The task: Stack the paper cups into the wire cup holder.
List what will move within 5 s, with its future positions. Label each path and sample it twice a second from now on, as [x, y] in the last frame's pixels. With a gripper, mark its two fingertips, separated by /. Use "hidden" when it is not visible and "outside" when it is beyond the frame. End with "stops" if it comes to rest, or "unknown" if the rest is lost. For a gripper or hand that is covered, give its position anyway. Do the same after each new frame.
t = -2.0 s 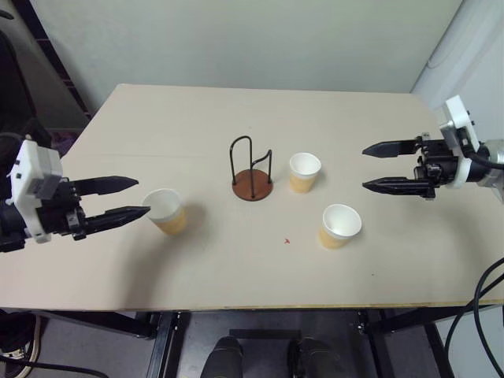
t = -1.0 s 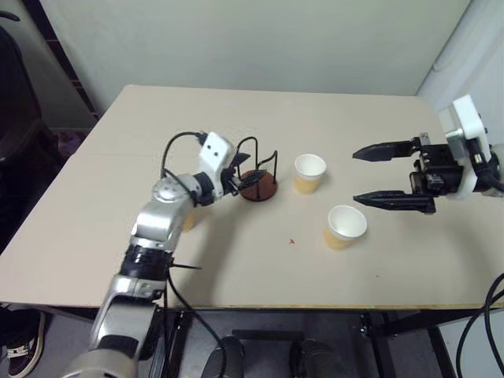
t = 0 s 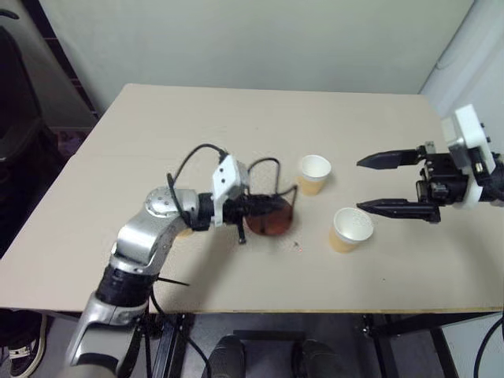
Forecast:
wire cup holder with wooden base: [270, 203] [297, 234] [291, 235] [280, 230] [275, 230] [269, 231] [265, 231] [263, 230] [262, 229] [260, 231] [258, 231]
tan and white paper cup: [351, 229] [348, 228] [347, 228] [344, 228] [334, 193] [320, 150] [284, 182] [262, 223] [261, 223] [259, 224] [257, 224]
tan and white paper cup: [314, 174] [311, 174] [309, 174] [305, 174] [298, 173] [291, 172] [287, 172] [284, 172] [283, 171] [279, 166] [275, 154]
tan and white paper cup: [172, 213] [174, 213] [169, 217] [163, 219] [157, 222] [150, 225] [145, 228] [143, 227] [143, 227] [138, 229] [136, 229]
left gripper: [283, 202]/[284, 206] [310, 235]/[310, 240] [293, 218]/[298, 250] [243, 203]/[254, 235] [206, 190]/[219, 224] [182, 180]/[194, 215] [187, 187]/[198, 223] [178, 163]/[197, 195] [211, 156]/[231, 181] [203, 166]/[219, 194] [170, 174]/[180, 209]
right gripper: [356, 164]/[356, 205] [354, 207]/[361, 250] [354, 209]/[357, 250] [335, 225]/[340, 258] [333, 195]/[330, 218] [331, 154]/[317, 172] [290, 188]/[280, 203] [269, 172]/[283, 214] [280, 148]/[278, 173] [275, 160]/[273, 174] [283, 148]/[279, 161]

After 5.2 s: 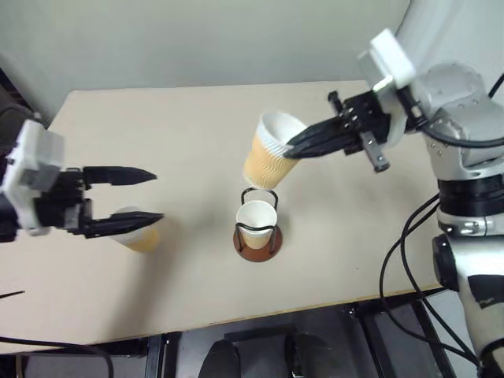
tan and white paper cup: [257, 224] [253, 223] stops
tan and white paper cup: [273, 150] [263, 176] [256, 196] [247, 216] [247, 216] [246, 217] [248, 217] stops
tan and white paper cup: [135, 229] [133, 228] [129, 228] [126, 228] [125, 229] [124, 229] [142, 221] [204, 190] [245, 181] [249, 204] [251, 213]
left gripper: [157, 177]/[165, 215] [147, 183]/[154, 221] [144, 189]/[152, 226] [140, 187]/[151, 224] [117, 194]/[125, 229] [123, 225]/[121, 252] [140, 227]/[143, 237] [195, 196]/[200, 206] [233, 186]/[238, 198] [238, 194]/[236, 212] [218, 182]/[213, 209]
right gripper: [287, 143]/[281, 155] [269, 176]/[266, 185] [258, 193]/[259, 206] [250, 199]/[258, 221] [267, 152]/[283, 202] [273, 134]/[288, 189] [282, 135]/[296, 191] [332, 130]/[342, 187] [366, 126]/[372, 184] [357, 135]/[362, 191] [345, 158]/[350, 203]

